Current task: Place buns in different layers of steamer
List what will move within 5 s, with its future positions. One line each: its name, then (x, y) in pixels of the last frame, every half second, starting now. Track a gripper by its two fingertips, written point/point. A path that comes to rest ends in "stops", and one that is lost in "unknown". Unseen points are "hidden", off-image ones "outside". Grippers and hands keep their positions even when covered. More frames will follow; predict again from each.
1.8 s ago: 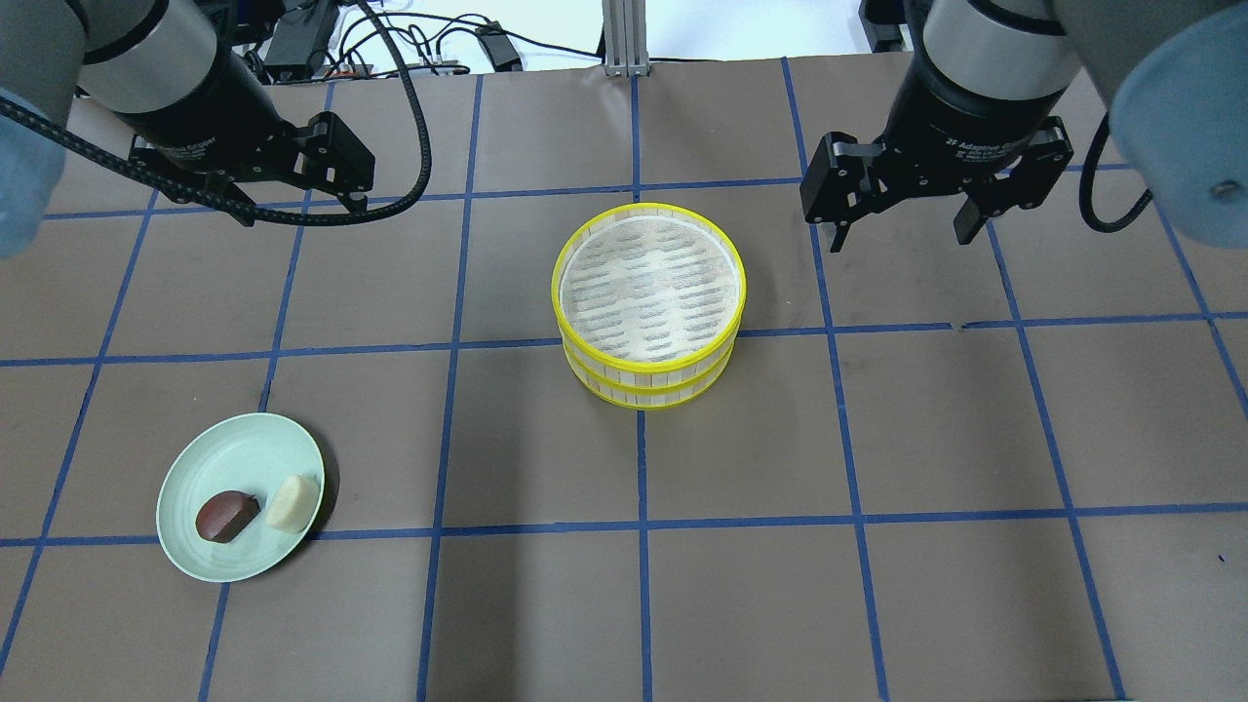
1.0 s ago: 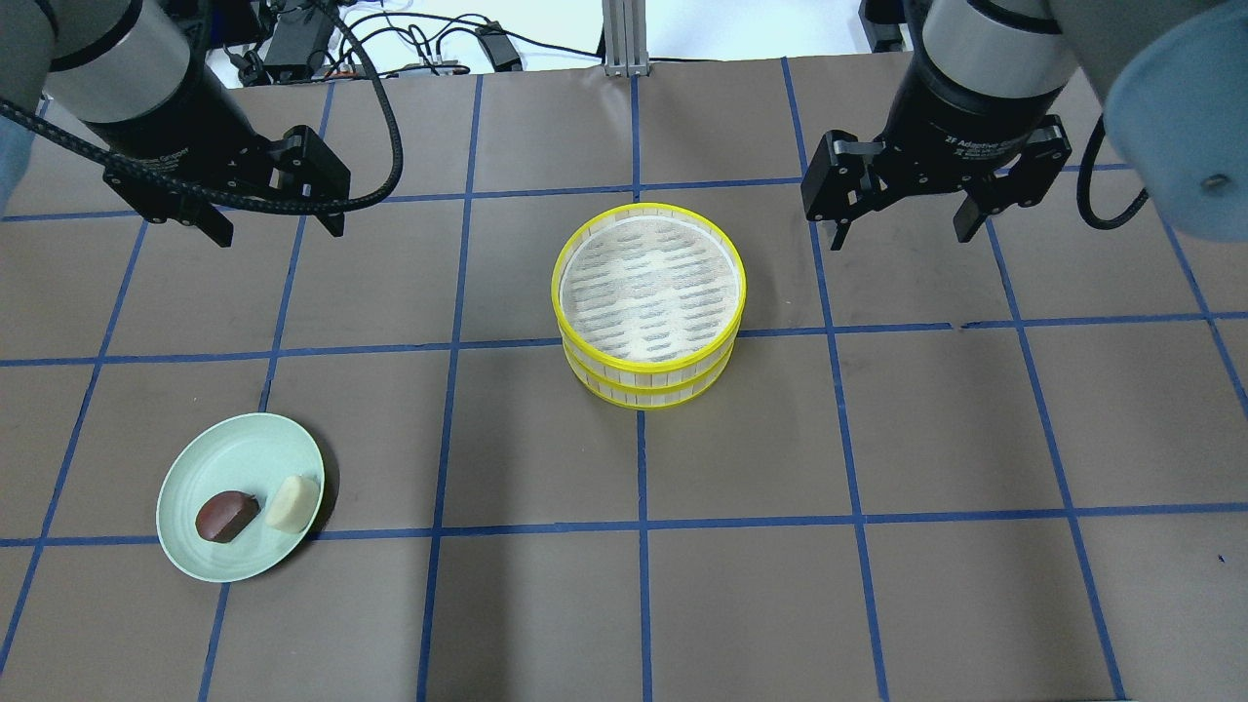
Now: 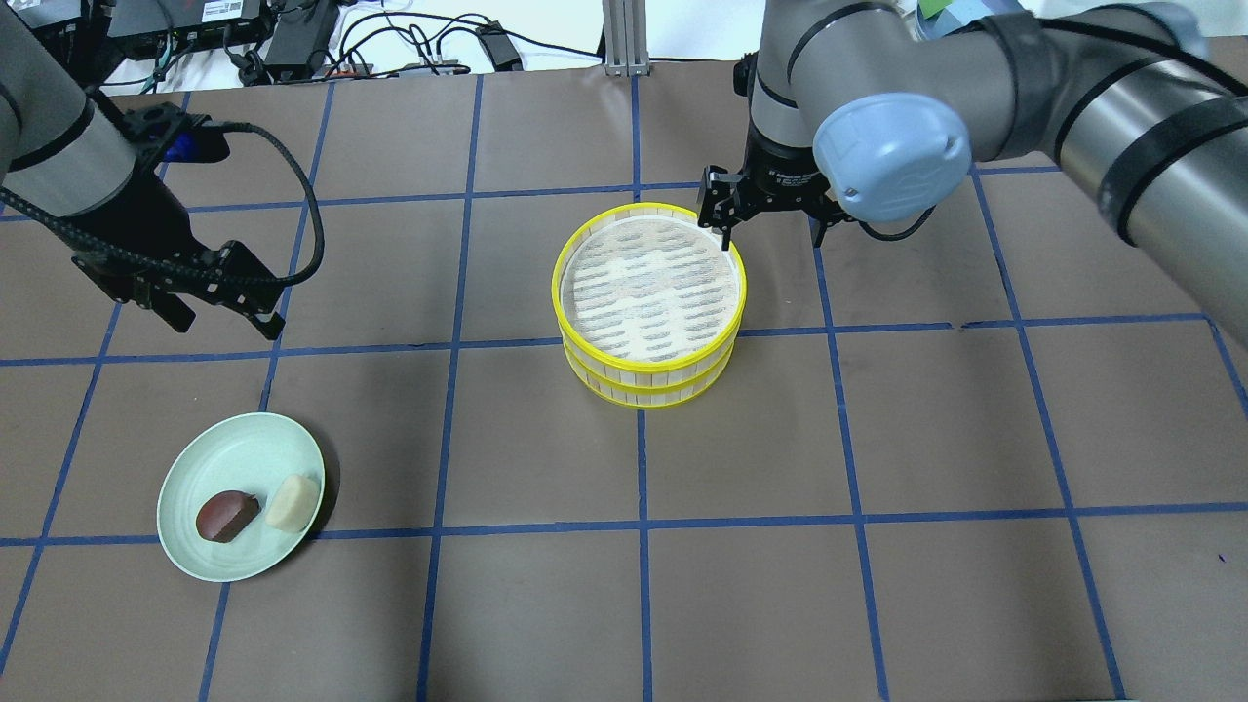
yellow-rimmed steamer tier (upper layer): (649, 296) (649, 296) (650, 297) (666, 300) (709, 293) (755, 286) (796, 280) (802, 287) stops
white bun: (291, 501) (291, 501) (291, 501) (291, 501) (291, 501) (291, 501) (291, 501) (287, 489) (269, 453) (325, 396) (429, 328)
robot's left gripper: (193, 329)/(276, 335) (208, 414)/(275, 420) (240, 446)/(298, 448) (250, 463)/(300, 466) (260, 480)/(308, 480) (270, 494)/(312, 494) (273, 501)/(312, 501) (280, 496)/(289, 496) (261, 460)/(266, 461) (278, 396)/(283, 396) (395, 297)/(400, 295)
robot's right gripper: (732, 239)/(815, 237) (719, 273)/(788, 272) (736, 291)/(773, 291) (767, 292)/(774, 292) (860, 244)/(869, 243) (922, 249)/(932, 248) (936, 251)/(947, 250) (942, 262)/(952, 261) stops

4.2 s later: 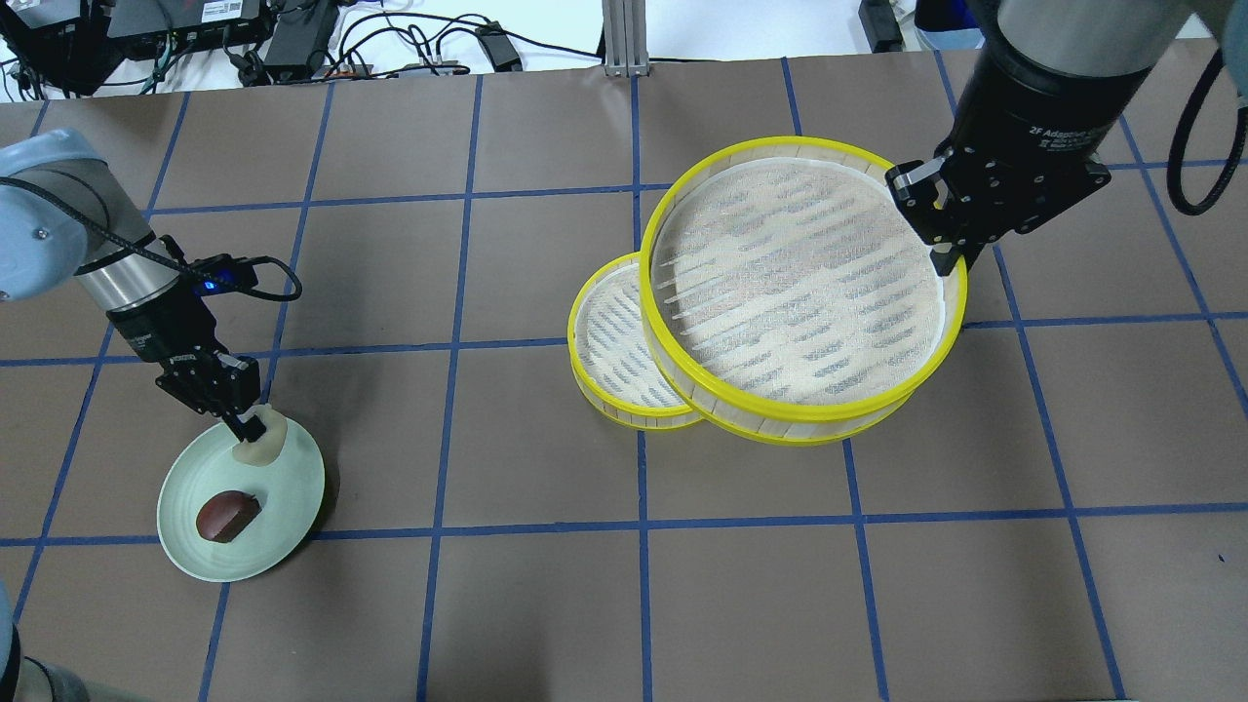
yellow-rimmed steamer tier (upper layer): (803, 291) (804, 291) (805, 291) (806, 291) (807, 291) (808, 292) (807, 290) (791, 273) (715, 243) (671, 263) (659, 292)
white bun: (261, 437) (365, 369) (469, 302) (556, 253) (575, 277) (594, 301) (610, 322) (610, 322) (610, 322) hidden hidden
robot's left gripper: (255, 439)/(260, 438) (316, 356)/(320, 355) (451, 266)/(455, 264) (559, 255)/(562, 253) (602, 289)/(606, 287) (604, 309)/(625, 297) (534, 292)/(593, 267) (396, 294)/(465, 276) (234, 359)/(304, 355) (175, 440)/(241, 442) (181, 471)/(234, 480)
robot's right gripper: (942, 264)/(952, 263) (942, 264)/(952, 263) (942, 264)/(952, 263) (944, 264)/(955, 263) (947, 265)/(957, 264) (948, 265)/(958, 264) (948, 265)/(958, 263) (930, 258)/(940, 258) (833, 241)/(841, 242) (761, 272)/(768, 273) (757, 292)/(764, 293)

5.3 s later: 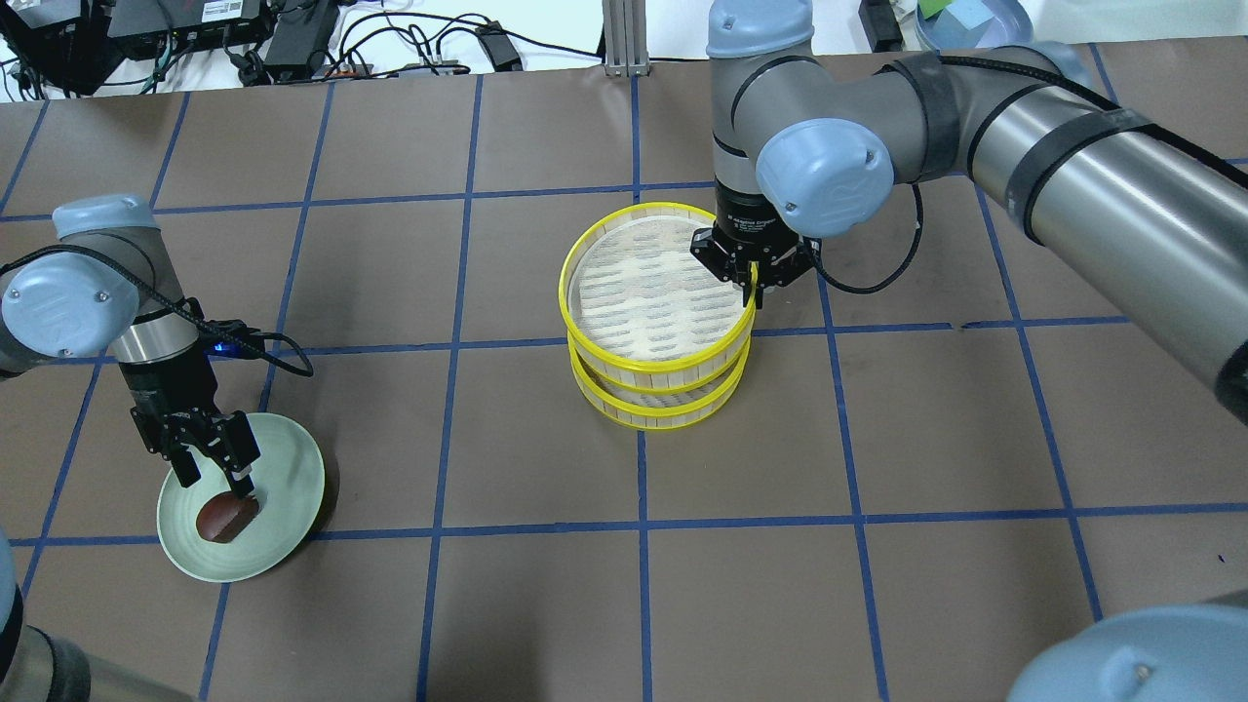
brown bun: (226, 515) (226, 515) (226, 515) (226, 515) (227, 514) (237, 502) (229, 453) (252, 411) (332, 331) (464, 266) (577, 231)
robot's left gripper: (194, 485)/(244, 495) (204, 496)/(253, 506) (206, 498)/(253, 508) (212, 502)/(250, 510) (216, 495)/(252, 504) (249, 486)/(256, 487) (237, 434)/(243, 435) (262, 392)/(267, 392) (330, 312)/(335, 311) (463, 242)/(468, 239) (572, 212)/(577, 208)
robot's right gripper: (755, 297)/(762, 298) (752, 306)/(758, 306) (754, 311)/(761, 311) (748, 316)/(770, 317) (724, 268)/(806, 274) (775, 181)/(885, 194) (827, 174)/(947, 183) (846, 209)/(968, 204) (849, 215)/(971, 208) (851, 227)/(974, 219) (852, 229)/(975, 221)

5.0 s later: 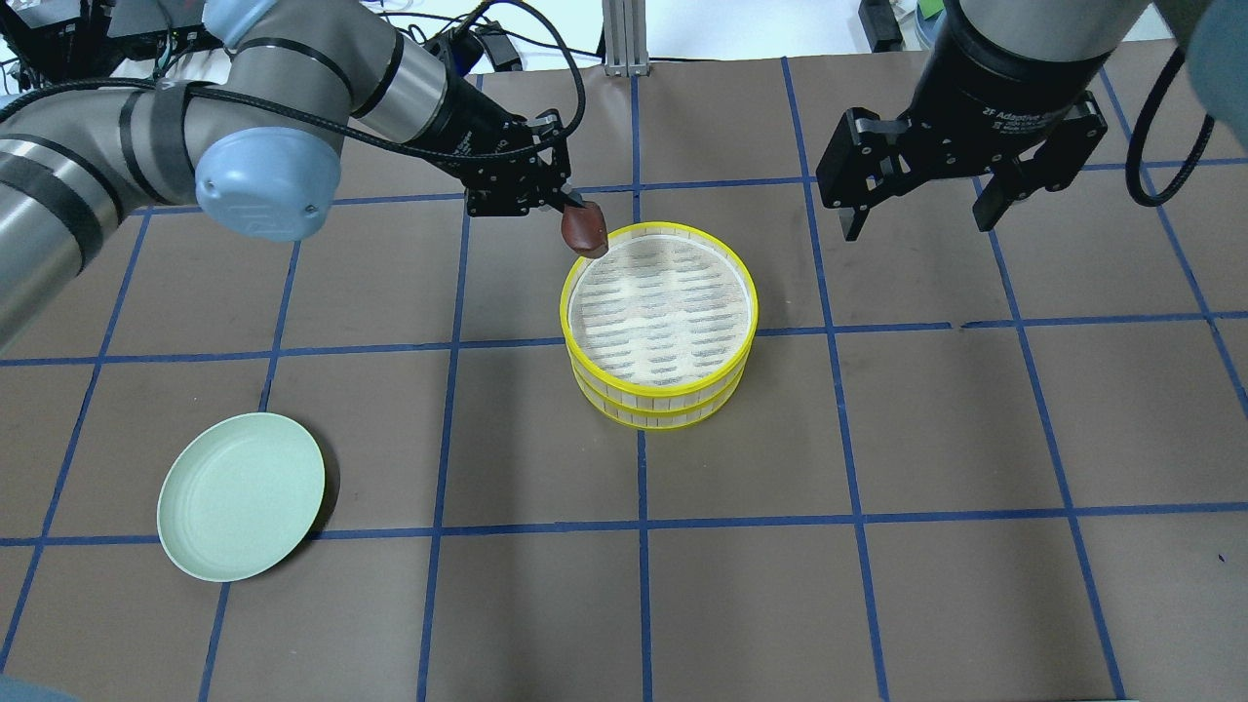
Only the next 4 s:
brown bun: (585, 228) (615, 250) (635, 263) stops
robot's left gripper: (578, 212)/(582, 208) (633, 241)/(639, 236) (581, 249)/(637, 211) (559, 232)/(623, 189) (452, 216)/(524, 183) (297, 216)/(383, 203) (239, 230)/(335, 227) (237, 233)/(334, 228) (232, 241)/(328, 234)
robot's right gripper: (852, 229)/(975, 221) (854, 233)/(976, 226) (853, 234)/(976, 226) (850, 225)/(971, 218) (848, 210)/(968, 204) (847, 194)/(968, 189) stops

